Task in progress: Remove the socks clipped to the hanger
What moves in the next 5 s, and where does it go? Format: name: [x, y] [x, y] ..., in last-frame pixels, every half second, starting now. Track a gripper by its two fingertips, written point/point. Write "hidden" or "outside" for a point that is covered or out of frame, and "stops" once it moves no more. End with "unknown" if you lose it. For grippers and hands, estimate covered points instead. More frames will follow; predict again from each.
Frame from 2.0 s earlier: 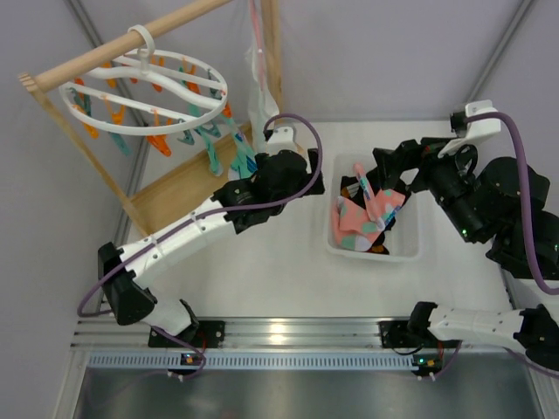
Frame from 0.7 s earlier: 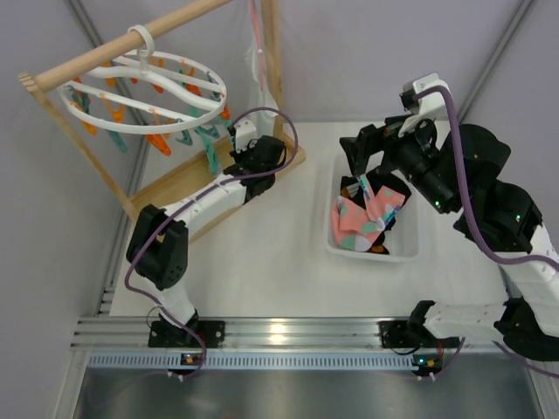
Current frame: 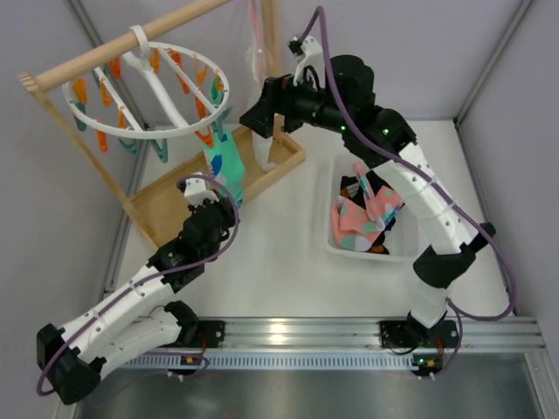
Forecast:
teal patterned sock: [225, 164] [239, 155] [246, 157] [249, 157] [250, 157] [250, 157] [263, 176] [273, 198] [302, 198] [358, 197] [374, 207]
teal patterned sock: [213, 154] [222, 144] [226, 151] [233, 152] [232, 152] [230, 151] [232, 149] [233, 147] [234, 145] [230, 147] [229, 148]
robot's left gripper: [230, 199]/[230, 199] [237, 198]/[237, 198] [249, 193]/[249, 193] [249, 190]/[249, 190] [250, 190]/[250, 190] [251, 191]/[251, 191] [255, 197]/[255, 197] [254, 198]/[254, 198] [284, 201]/[284, 201] [348, 183]/[348, 183] [363, 220]/[363, 220]
robot's right gripper: [240, 120]/[266, 108] [210, 131]/[236, 120] [218, 129]/[242, 119] [217, 127]/[239, 115] [204, 131]/[224, 117] [211, 125]/[224, 117] [213, 120]/[219, 116] [207, 137]/[224, 126] [249, 124]/[284, 104] [356, 115]/[400, 108] [396, 136]/[442, 134]

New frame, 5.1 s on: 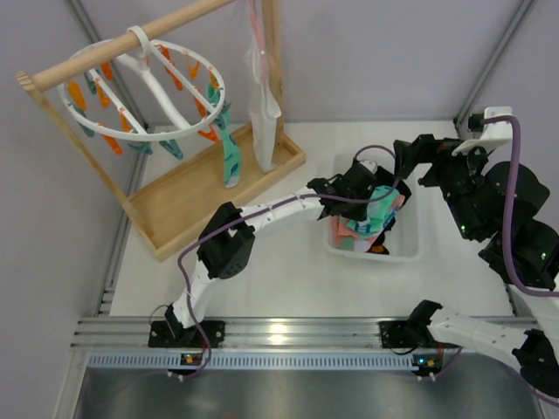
teal patterned sock: [229, 148] [229, 148] [229, 148] [229, 148] [229, 148] [229, 146] [233, 145] [237, 145] [232, 143] [236, 144] [245, 139]
robot's left gripper: [360, 216]/[365, 217] [318, 182]/[351, 185] [221, 201]/[252, 191] [213, 201]/[242, 189] [198, 156]/[228, 152] [149, 151]/[185, 132] [110, 159]/[144, 130] [80, 163]/[114, 132] [85, 154]/[121, 125] [76, 155]/[115, 127] [91, 151]/[133, 128]
robot's right gripper: [398, 139]/[443, 137] [389, 134]/[435, 131] [371, 131]/[413, 124] [298, 150]/[325, 142] [238, 181]/[260, 172] [211, 173]/[232, 162] [215, 169]/[238, 158] [228, 162]/[252, 152] [226, 164]/[250, 154] [222, 155]/[244, 148] [247, 159]/[248, 159]

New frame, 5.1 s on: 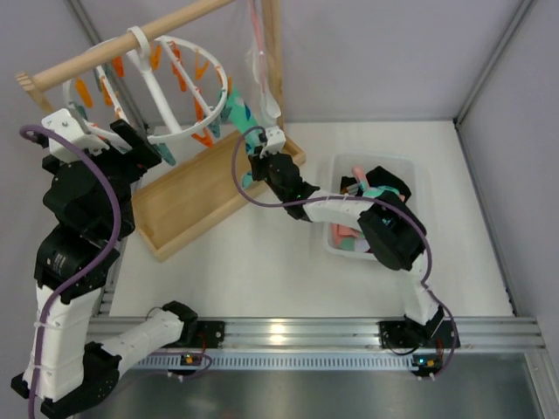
teal patterned sock: [246, 138] [261, 140] [257, 163] [238, 184] [208, 200] [192, 205] [186, 210] [177, 210] [173, 210] [218, 244] [294, 235]
round white clip hanger: [145, 89] [155, 86] stops
robot's left gripper: [100, 151]/[142, 130] [156, 153]/[191, 148] [221, 129]/[251, 122] [210, 139]/[245, 126] [178, 159]/[215, 143] [176, 155]/[209, 141] [165, 162]/[197, 151] [142, 166]/[175, 155] [148, 163]/[155, 161] [148, 162]/[156, 159] [153, 179]/[190, 164]
robot's right gripper: [249, 156]/[250, 156] [255, 161]/[256, 160] [250, 191]/[250, 190] [231, 218]/[232, 218] [193, 234]/[193, 233] [180, 240]/[180, 239] [181, 244]/[181, 244] [175, 243]/[176, 242] [175, 245]/[176, 244] [227, 247]/[227, 247] [319, 184]/[319, 184]

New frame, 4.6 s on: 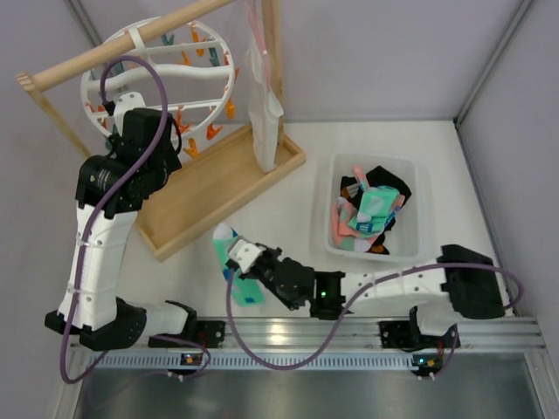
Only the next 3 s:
teal patterned sock: [236, 266] [309, 227] [372, 194] [361, 209] [363, 207] stops
robot's left gripper: [144, 165]/[164, 157] [158, 191]/[195, 177] [184, 213]/[213, 211] [176, 223]/[203, 229] [158, 225]/[190, 218] [153, 228]/[189, 218] [144, 234]/[180, 225]
robot's right gripper: [240, 237]/[241, 236] [336, 180]/[337, 180] [384, 171]/[385, 171] [368, 200]/[368, 200] [369, 179]/[393, 179] [405, 154]/[445, 157] [433, 190]/[478, 194]

